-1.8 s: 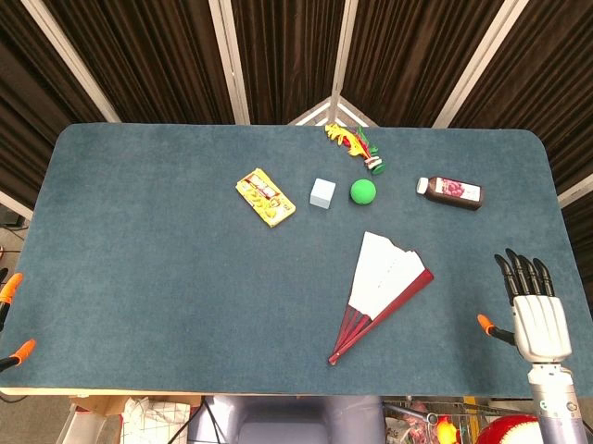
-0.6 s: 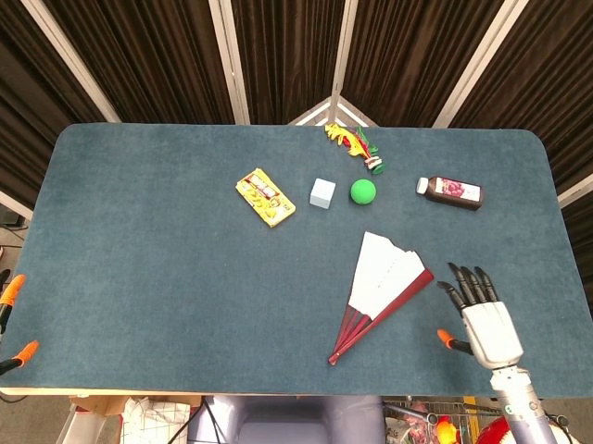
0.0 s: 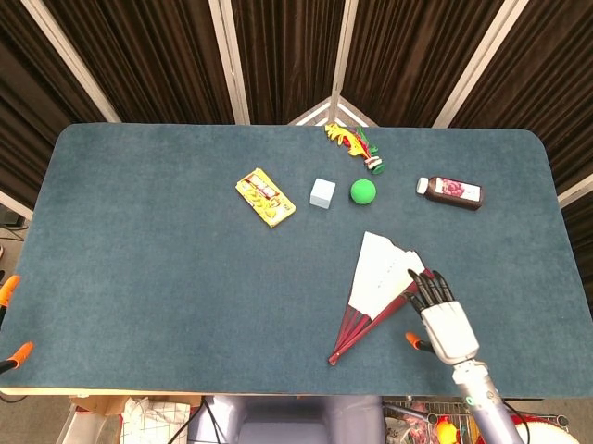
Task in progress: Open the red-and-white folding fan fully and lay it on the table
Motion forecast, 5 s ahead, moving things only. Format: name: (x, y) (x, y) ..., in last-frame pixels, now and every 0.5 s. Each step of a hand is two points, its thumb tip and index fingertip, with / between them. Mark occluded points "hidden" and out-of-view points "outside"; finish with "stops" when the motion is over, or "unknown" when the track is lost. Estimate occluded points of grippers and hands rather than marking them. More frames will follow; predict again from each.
red-and-white folding fan: (382, 283) (382, 283) (382, 283) (382, 283) (382, 281) (383, 280) (388, 279) (405, 282) (396, 283) (379, 246) (338, 240)
left robot hand: (31, 344)/(18, 277) (32, 340)/(19, 275) (35, 341)/(23, 275) (36, 340)/(24, 275) (39, 342)/(28, 276) (40, 343)/(30, 276) (42, 343)/(32, 277) (48, 341)/(40, 276) (66, 334)/(62, 270) (104, 316)/(101, 253) (144, 306)/(143, 241)
right robot hand: (408, 334)/(403, 293) (393, 326)/(387, 293) (389, 324)/(385, 297) (386, 315)/(385, 299) (389, 311)/(388, 296) (388, 308)/(388, 295) (389, 306)/(391, 295) (394, 302)/(399, 293) (389, 296)/(394, 287) (371, 261)/(376, 251) (332, 254)/(337, 243)

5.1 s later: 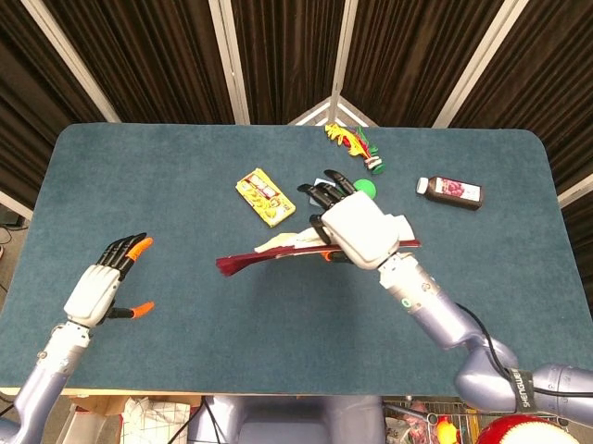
red-and-white folding fan: (329, 241) (288, 260) (265, 273) (267, 276) (271, 275) (289, 260) (297, 245) (295, 234) (293, 228) (292, 230) (300, 241)
left robot hand: (152, 304)/(151, 240) (179, 303)/(182, 252) (198, 300)/(205, 261) (205, 295)/(216, 266) (208, 292)/(220, 271) (206, 284)/(210, 266) (187, 269)/(186, 256) (168, 257)/(169, 245) (160, 250)/(161, 240) (160, 247)/(162, 237) (168, 253)/(177, 216)
right robot hand: (323, 254)/(328, 243) (285, 275)/(289, 263) (262, 289)/(266, 277) (265, 292)/(270, 280) (272, 290)/(277, 277) (298, 272)/(304, 260) (334, 255)/(341, 243) (348, 252)/(355, 239) (357, 249)/(364, 237) (362, 250)/(370, 240) (371, 261)/(362, 218)

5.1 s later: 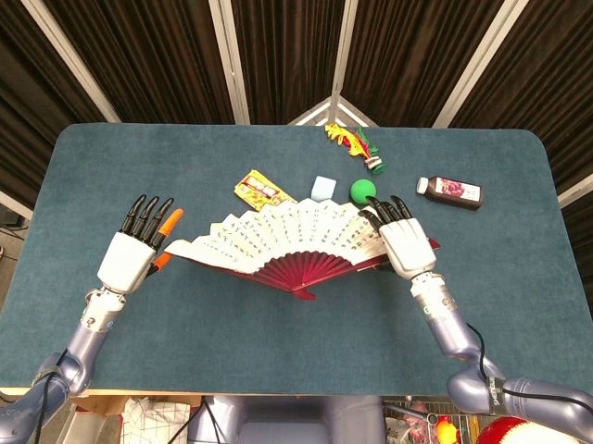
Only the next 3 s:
red-and-white folding fan: (302, 243) (345, 241) (372, 241) (361, 249) (351, 222) (343, 253) (343, 253)
left robot hand: (170, 254)/(181, 211) (149, 268)/(161, 220) (143, 273)/(154, 224) (123, 296)/(130, 241) (129, 302)/(138, 248) (132, 305)/(143, 253) (106, 307)/(106, 249)
right robot hand: (372, 264)/(360, 213) (408, 263)/(398, 215) (431, 262)/(421, 212) (419, 265)/(398, 206) (419, 209)/(406, 153) (445, 190)/(427, 135) (415, 237)/(411, 170)

